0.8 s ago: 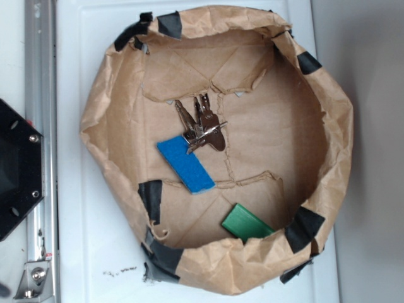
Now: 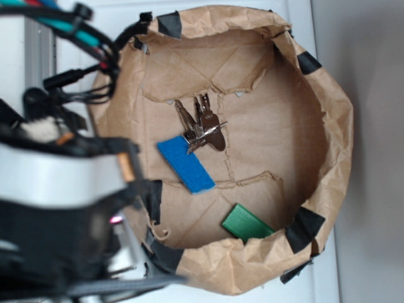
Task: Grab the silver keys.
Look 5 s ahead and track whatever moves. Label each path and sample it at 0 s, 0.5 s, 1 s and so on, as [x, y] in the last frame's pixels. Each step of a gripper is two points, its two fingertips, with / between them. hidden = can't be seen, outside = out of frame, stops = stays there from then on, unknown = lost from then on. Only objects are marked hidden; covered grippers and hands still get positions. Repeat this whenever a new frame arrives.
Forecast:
robot's right gripper: [91, 148]/[112, 234] [150, 124]/[188, 193] [163, 105]/[197, 167] [176, 96]/[211, 149] [196, 80]/[231, 130] [196, 110]/[227, 158] [203, 119]/[233, 167] [207, 114]/[237, 162] [203, 111]/[226, 151] [205, 126]/[214, 143] [201, 127]/[209, 142]

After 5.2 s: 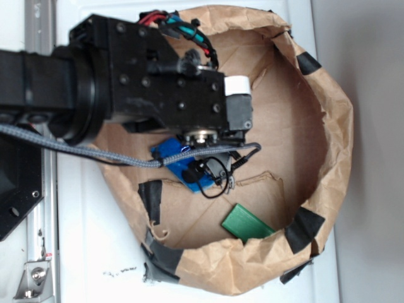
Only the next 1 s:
blue sponge: [182, 164] [188, 163] [190, 162]
robot's right gripper: [197, 126]/[205, 141] [214, 159]/[227, 176] [232, 154]/[246, 173]

